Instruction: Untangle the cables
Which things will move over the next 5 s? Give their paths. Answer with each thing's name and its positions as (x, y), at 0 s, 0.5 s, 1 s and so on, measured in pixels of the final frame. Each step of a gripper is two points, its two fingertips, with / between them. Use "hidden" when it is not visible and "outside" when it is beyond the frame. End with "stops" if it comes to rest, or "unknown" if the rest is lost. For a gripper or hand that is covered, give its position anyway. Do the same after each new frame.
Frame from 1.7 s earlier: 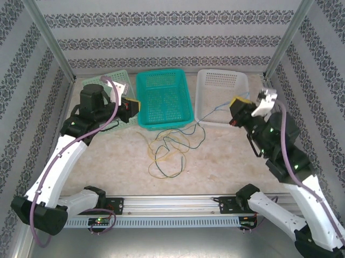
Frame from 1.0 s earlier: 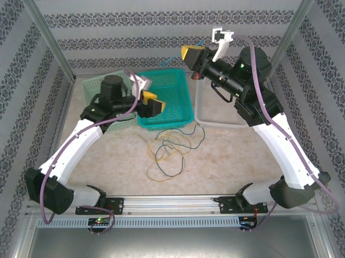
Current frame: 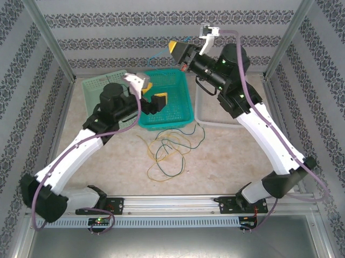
blue cable: (160, 57) (127, 62) (108, 72) (108, 95) (108, 102) (109, 105) stops
robot's left gripper: (152, 85)/(167, 94) (84, 86)/(109, 83) (68, 108)/(89, 98) (70, 109)/(91, 99) (79, 110)/(99, 101) (85, 114)/(104, 106) (107, 119)/(119, 116) (108, 114)/(119, 113) (103, 110)/(115, 109) (108, 107)/(115, 107) (107, 103)/(107, 103)
robot's right gripper: (171, 44)/(171, 44) (126, 46)/(126, 46) (111, 53)/(111, 53) (108, 81)/(108, 82) (110, 84)/(117, 95) (108, 83)/(116, 95) (108, 85)/(116, 97) (108, 82)/(114, 96) (108, 82)/(115, 96) (108, 82)/(114, 96) (111, 86)/(117, 100)

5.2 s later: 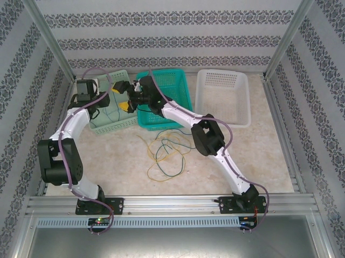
yellow cable: (166, 165) (166, 165) (166, 165) (166, 165) (166, 161) (169, 147) (172, 139) (175, 137) stops
robot's left gripper: (98, 98)/(106, 97) (97, 108)/(115, 103) (130, 136)/(145, 141) (143, 160)/(157, 167) (151, 166)/(153, 167) (155, 144)/(156, 144) (160, 136)/(160, 136) (166, 135)/(166, 135) (166, 134)/(166, 135) (169, 131)/(170, 131) (160, 133)/(160, 133)
robot's right gripper: (113, 89)/(119, 103) (116, 78)/(124, 88) (167, 96)/(177, 102) (193, 105)/(204, 111) (194, 106)/(205, 114) (184, 125)/(197, 130) (187, 121)/(199, 128) (184, 125)/(193, 133) (185, 132)/(192, 144) (181, 132)/(184, 141) (193, 136)/(193, 136)

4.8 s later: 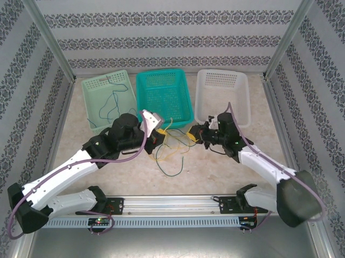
yellow cable: (176, 136) (173, 133) (168, 124) (161, 108) (156, 93) (157, 100) (159, 107) (160, 109) stops
yellow cable: (167, 141) (167, 141) (167, 141) (167, 141) (167, 141) (167, 141) (167, 141) (167, 141) (167, 141) (168, 138) (169, 133)
robot's left gripper: (166, 134)/(166, 134) (159, 130)/(159, 130) (143, 121)/(144, 121) (141, 117)/(142, 117) (151, 114)/(154, 114) (131, 109)/(139, 110) (131, 112)/(140, 114) (130, 114)/(142, 117) (146, 134)/(154, 137) (157, 153)/(163, 157) (162, 155)/(162, 155)
robot's right gripper: (187, 132)/(187, 133) (197, 138)/(197, 138) (188, 116)/(189, 116) (184, 84)/(184, 84) (166, 86)/(167, 87) (166, 89)/(166, 89) (167, 89)/(174, 94) (168, 88)/(183, 95) (173, 97)/(188, 100) (187, 103)/(202, 109) (194, 105)/(208, 111)

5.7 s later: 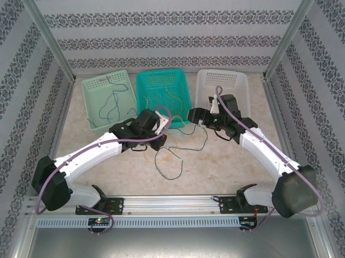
yellow cable: (171, 127) (172, 113) (173, 111) (170, 113) (171, 116) (173, 118) (172, 114) (169, 104) (167, 95) (167, 91) (166, 90)
robot's left gripper: (164, 139)/(164, 140) (163, 129)/(163, 129) (165, 122)/(165, 122) (167, 125)/(168, 125) (164, 126)/(164, 126) (165, 133)/(165, 133) (161, 118)/(161, 118) (159, 97)/(161, 98) (163, 95)/(163, 95) (162, 85)/(163, 84) (162, 85)/(162, 85)
robot's right gripper: (189, 116)/(203, 120) (189, 112)/(201, 117) (186, 101)/(194, 111) (183, 95)/(186, 109) (186, 96)/(187, 99) (188, 94)/(188, 94) (193, 90)/(209, 93) (204, 97)/(218, 102) (211, 99)/(224, 105) (210, 100)/(223, 107) (209, 102)/(222, 108)

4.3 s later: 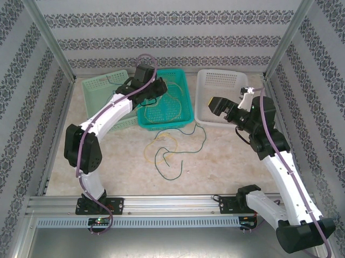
yellow cable: (167, 91) (166, 90) (165, 88) (164, 83) (169, 104) (172, 102) stops
robot's left gripper: (164, 88)/(164, 88) (163, 83)/(163, 83) (161, 87)/(161, 87) (160, 78)/(161, 78) (156, 103)/(156, 103) (150, 101)/(167, 94) (134, 120)/(154, 119) (132, 131)/(151, 131) (132, 132)/(151, 132) (132, 131)/(151, 131) (139, 129)/(158, 131)
robot's right gripper: (211, 100)/(224, 106) (209, 101)/(222, 107) (209, 102)/(221, 108) (208, 104)/(221, 110) (209, 104)/(221, 111) (204, 114)/(216, 119) (190, 136)/(204, 139) (198, 146)/(210, 148) (201, 146)/(204, 146) (205, 144)/(206, 144) (205, 136)/(205, 137)

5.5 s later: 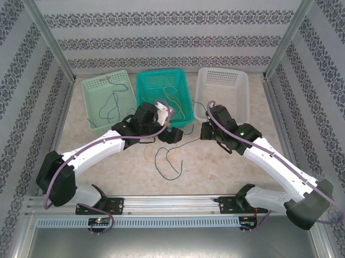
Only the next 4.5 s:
long green cable: (189, 139) (191, 132) (198, 126) (209, 119) (215, 106) (217, 96) (220, 95) (220, 102) stops
robot's left gripper: (169, 125)/(182, 133) (182, 130)/(192, 139) (192, 132)/(194, 135) (202, 127)/(202, 127) (200, 116)/(212, 124) (178, 105)/(196, 112) (151, 114)/(170, 120) (150, 120)/(168, 126) (148, 142)/(163, 148) (152, 145)/(165, 153)
robot's right gripper: (206, 128)/(206, 128) (208, 122)/(208, 122) (215, 117)/(215, 117) (223, 110)/(224, 110) (227, 99)/(227, 99) (230, 80)/(230, 80) (235, 86)/(235, 86) (226, 95)/(237, 99) (225, 83)/(239, 88) (225, 88)/(239, 93)

